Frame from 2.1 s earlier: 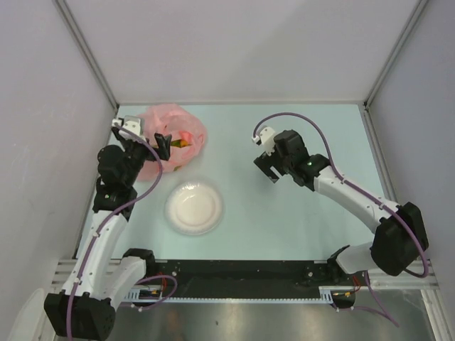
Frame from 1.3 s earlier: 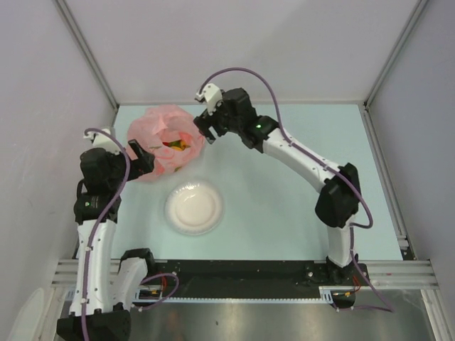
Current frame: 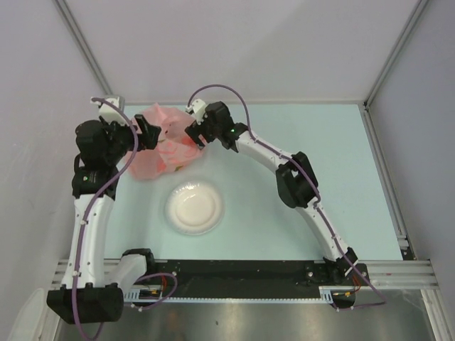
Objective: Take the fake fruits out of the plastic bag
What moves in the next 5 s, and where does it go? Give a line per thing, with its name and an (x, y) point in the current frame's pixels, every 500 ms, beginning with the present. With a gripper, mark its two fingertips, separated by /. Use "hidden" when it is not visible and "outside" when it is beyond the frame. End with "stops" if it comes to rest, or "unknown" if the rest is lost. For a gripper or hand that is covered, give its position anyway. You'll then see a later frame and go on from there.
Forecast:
pink plastic bag: (165, 143) (165, 142) (189, 134) (232, 132) (235, 144) (236, 147) (235, 130) (265, 107) (273, 141) (273, 153) (271, 158)
robot's left gripper: (138, 127)/(160, 127) (153, 132)/(153, 132) (153, 123)/(171, 128) (190, 116)/(208, 126) (234, 125)/(249, 147) (217, 119)/(231, 132) (220, 106)/(220, 106) (244, 72)/(244, 72) (246, 151)/(246, 151) (233, 155)/(233, 155) (226, 166)/(226, 166)
robot's right gripper: (193, 141)/(208, 125) (185, 142)/(187, 140) (225, 119)/(225, 119) (248, 151)/(261, 146) (274, 131)/(291, 128) (243, 131)/(259, 124) (263, 114)/(263, 114) (299, 98)/(299, 98) (278, 147)/(296, 136) (256, 153)/(262, 148) (262, 188)/(269, 183)

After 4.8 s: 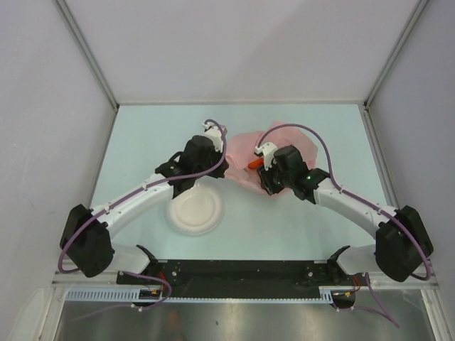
pink plastic bag: (272, 158) (269, 158) (269, 157) (268, 156) (265, 156) (271, 149) (271, 148) (269, 150) (270, 153) (272, 155) (274, 157)
fake orange: (256, 164) (257, 163) (256, 160) (256, 160) (257, 137) (203, 195) (188, 207) (188, 208) (189, 209) stops
red apple: hidden hidden (268, 165) (266, 163) hidden hidden hidden hidden hidden hidden (275, 147)
robot's left gripper: (227, 165)/(227, 165) (223, 166)/(223, 166) (221, 164)/(221, 164) (220, 163)/(220, 163) (213, 136)/(236, 142) (152, 124)/(177, 120) (135, 127)/(160, 122) (141, 114)/(165, 111) (216, 139)/(232, 159) (237, 161)/(237, 161) (240, 163)/(240, 163)
robot's right gripper: (262, 185)/(267, 181) (260, 162)/(279, 154) (241, 156)/(261, 149) (248, 159)/(261, 155) (251, 143)/(265, 132) (200, 206)/(203, 188) (182, 215)/(187, 196) (195, 192)/(202, 166) (257, 147)/(267, 139) (267, 153)/(270, 151) (289, 158)/(293, 157)

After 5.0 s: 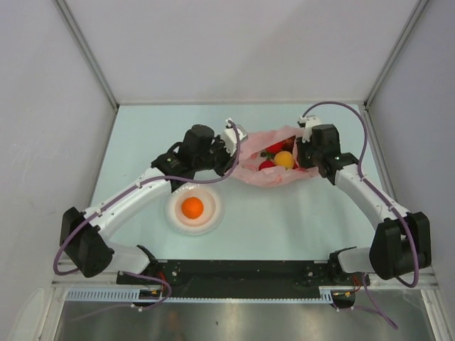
pink plastic bag: (274, 157) (275, 152) (276, 148) (275, 149) (275, 142) stops
fake orange: (192, 207) (192, 206) (192, 205) (193, 210) (193, 208) (193, 209) (195, 210) (193, 215) (192, 220) (196, 223) (203, 215)
red apple: (275, 147) (274, 145) (271, 143) (274, 139) (256, 160) (213, 198) (205, 188) (195, 195) (190, 199) (182, 207) (181, 208)
robot's left gripper: (239, 162)/(239, 162) (246, 153)/(246, 153) (249, 156)/(249, 156) (250, 151)/(250, 151) (229, 119)/(249, 131) (166, 124)/(190, 134) (157, 132)/(180, 139) (160, 133)/(182, 139) (162, 133)/(183, 139) (164, 132)/(185, 138) (157, 106)/(180, 112)
robot's right gripper: (297, 159)/(301, 158) (268, 157)/(282, 151) (259, 142)/(277, 136) (263, 137)/(278, 132) (247, 169)/(258, 153) (208, 205)/(213, 188) (195, 191)/(202, 175) (189, 200)/(195, 185) (183, 205)/(189, 189) (178, 219)/(185, 200) (186, 194)/(192, 170)

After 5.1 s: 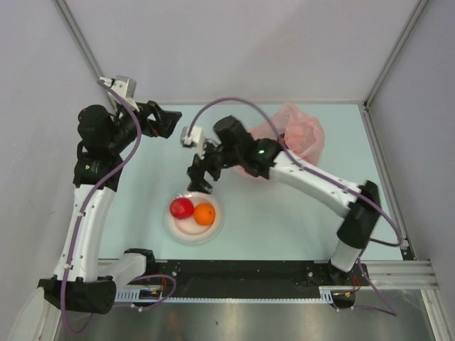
pink plastic bag: (278, 143) (272, 151) (273, 153) (273, 153) (274, 149) (277, 147) (280, 143) (282, 138) stops
fake orange: (204, 214) (205, 212) (204, 211) (204, 210) (204, 210) (204, 210) (204, 210) (204, 210) (202, 209) (197, 205) hidden
red apple: (181, 208) (182, 214) (182, 215) (182, 215) (182, 215) (182, 215) (182, 215) (182, 215) (181, 216) (179, 219) (180, 220)
dark maroon fruit: (284, 141) (284, 141) (284, 142) (285, 142) (283, 143) hidden (279, 134) (254, 180) (215, 217) (204, 222) (203, 221)
small red fruit: hidden hidden hidden (267, 167) hidden hidden hidden hidden (256, 157) stops
robot's left gripper: (157, 106)/(180, 112) (209, 129)/(224, 145) (244, 157)/(244, 157) (246, 156)/(246, 156) (246, 157)/(246, 157) (249, 155)/(249, 155) (256, 138)/(256, 138) (231, 123)/(249, 136) (158, 113)/(184, 124) (156, 127)/(181, 137) (161, 127)/(185, 137)
robot's right gripper: (189, 189)/(194, 165) (263, 124)/(276, 117) (281, 158)/(292, 155) (277, 163)/(286, 161) (272, 141)/(291, 136) (282, 138)/(293, 134) (275, 130)/(287, 122) (248, 180)/(255, 165) (210, 228)/(210, 211) (200, 229)/(197, 213) (203, 230)/(199, 206)

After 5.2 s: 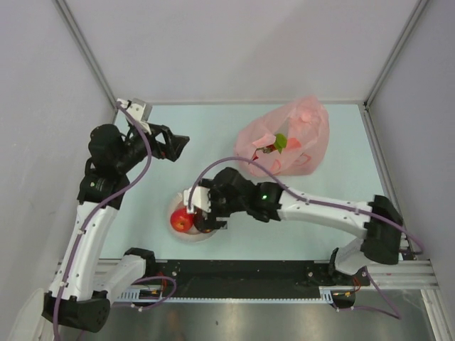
pink plastic bag: (284, 139) (282, 140) (280, 144) (280, 149) (282, 148) (280, 148) stops
yellow fruit: hidden hidden hidden (281, 161) (282, 157) (282, 153) (280, 157) (281, 156) (281, 158) (280, 146) (259, 151)
robot's left gripper: (165, 127)/(188, 136) (214, 131)/(229, 149) (261, 139)/(268, 150) (253, 154)/(253, 154) (250, 161)/(250, 161) (250, 162)/(250, 162) (251, 160)/(251, 160) (249, 158)/(249, 158) (250, 157)/(250, 157) (250, 157)/(250, 157) (226, 122)/(244, 136)
robot's right gripper: (206, 221)/(205, 193) (277, 138)/(296, 125) (280, 140)/(290, 135) (282, 181)/(291, 176) (274, 160)/(292, 154) (277, 155)/(292, 149) (268, 150)/(276, 145) (276, 163)/(291, 153) (279, 159)/(286, 153) (277, 147)/(285, 140) (262, 148)/(269, 136)

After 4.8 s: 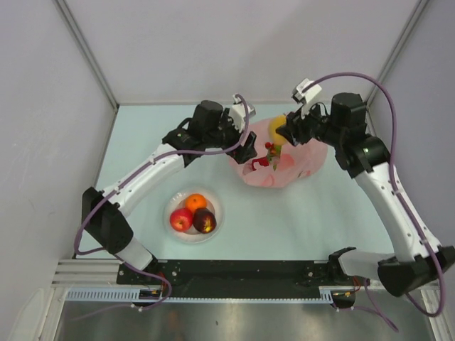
yellow fruit: (279, 130) (224, 186) (212, 194) (210, 204) stops
small red berry bunch with leaves: (272, 153) (260, 152) (270, 149) (271, 150) (270, 151) hidden (272, 155) (273, 155) (268, 152) (258, 151) (260, 154)
green fruit: hidden hidden (279, 145) (279, 145) (279, 145) (279, 145) hidden hidden hidden (276, 152) (275, 154)
robot's left gripper: (240, 137)/(256, 153) (178, 109)/(203, 121) (153, 124)/(179, 136) (153, 132)/(178, 142) (155, 130)/(180, 140) (157, 128)/(181, 138) (195, 129)/(212, 145) (250, 154)/(257, 177) (255, 128)/(255, 128) (245, 162)/(245, 162) (241, 172)/(241, 172)
robot's right gripper: (278, 128)/(288, 119) (223, 188)/(225, 174) (207, 193)/(210, 183) (206, 202)/(209, 193) (203, 205)/(207, 196) (205, 199)/(215, 182) (235, 162)/(248, 141) (274, 146)/(282, 141) (277, 152)/(288, 147) (279, 182)/(290, 173) (271, 163)/(280, 153)

